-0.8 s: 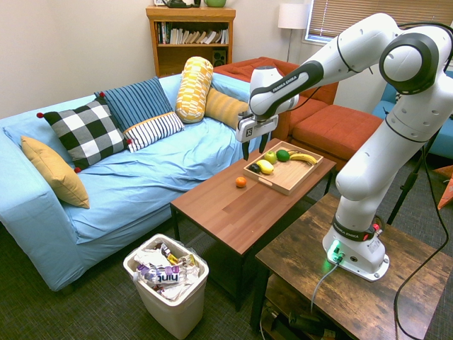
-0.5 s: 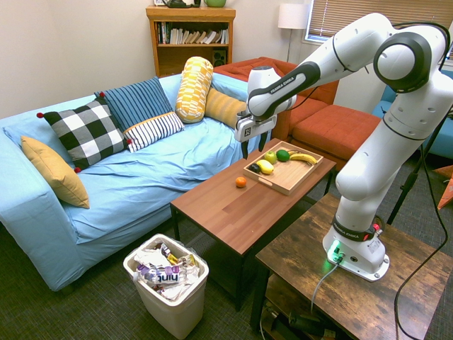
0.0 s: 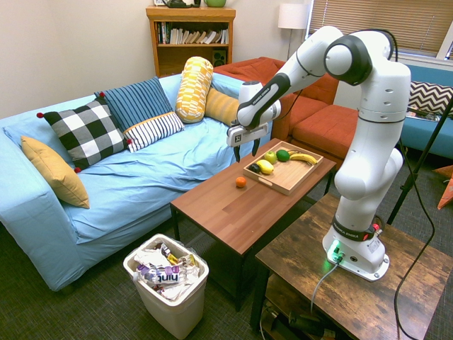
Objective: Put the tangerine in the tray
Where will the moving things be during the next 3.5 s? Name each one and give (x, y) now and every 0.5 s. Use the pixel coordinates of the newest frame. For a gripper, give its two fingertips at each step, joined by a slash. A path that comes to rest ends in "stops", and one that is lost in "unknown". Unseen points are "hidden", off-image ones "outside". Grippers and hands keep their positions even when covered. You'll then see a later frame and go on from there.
orange tangerine: (241, 182) (241, 182) (241, 182) (241, 182) (241, 177) (257, 166) (284, 164) (291, 170)
robot gripper: (238, 162)/(253, 156) (236, 174)/(251, 168) (235, 181)/(249, 176) (234, 187)/(248, 182) (235, 182)/(247, 178) (252, 170)/(262, 166) (279, 168)/(289, 165) (286, 174)/(296, 172)

